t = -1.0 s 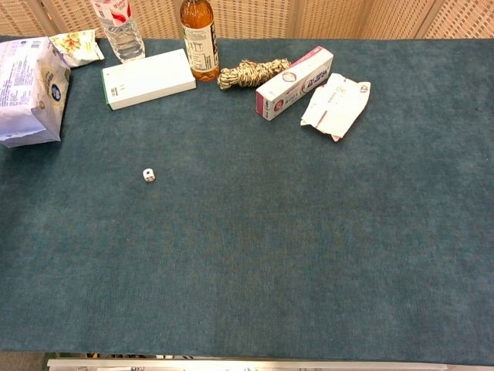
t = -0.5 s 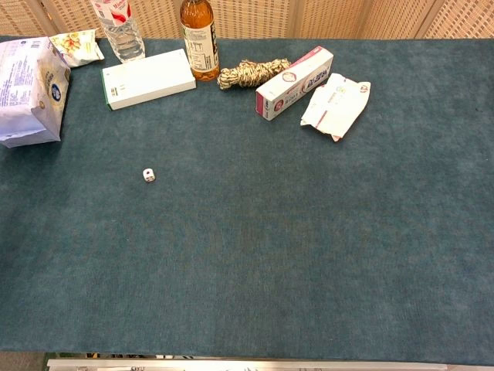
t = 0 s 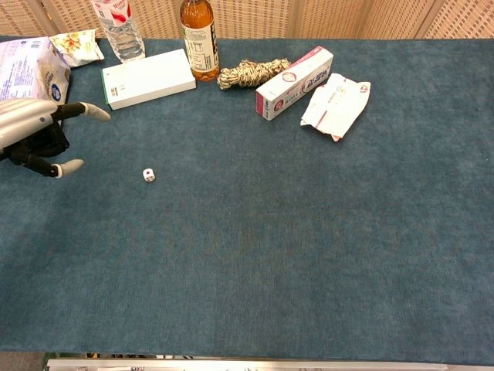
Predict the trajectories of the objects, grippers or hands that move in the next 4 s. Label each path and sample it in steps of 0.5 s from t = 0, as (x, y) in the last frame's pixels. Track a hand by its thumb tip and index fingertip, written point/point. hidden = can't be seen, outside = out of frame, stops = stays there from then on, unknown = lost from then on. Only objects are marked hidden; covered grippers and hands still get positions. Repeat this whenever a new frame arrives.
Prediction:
small white die: (149, 175) (149, 175) (149, 175) (151, 180) (155, 186) (159, 185) (169, 185) stops
robot hand: (82, 162)/(109, 118) (113, 170)/(136, 145) (123, 184)/(144, 161) (127, 197)/(149, 175) (123, 204)/(147, 182) (122, 202)/(145, 179) (137, 206)/(161, 183) (129, 194)/(151, 163) (51, 148)/(62, 91)

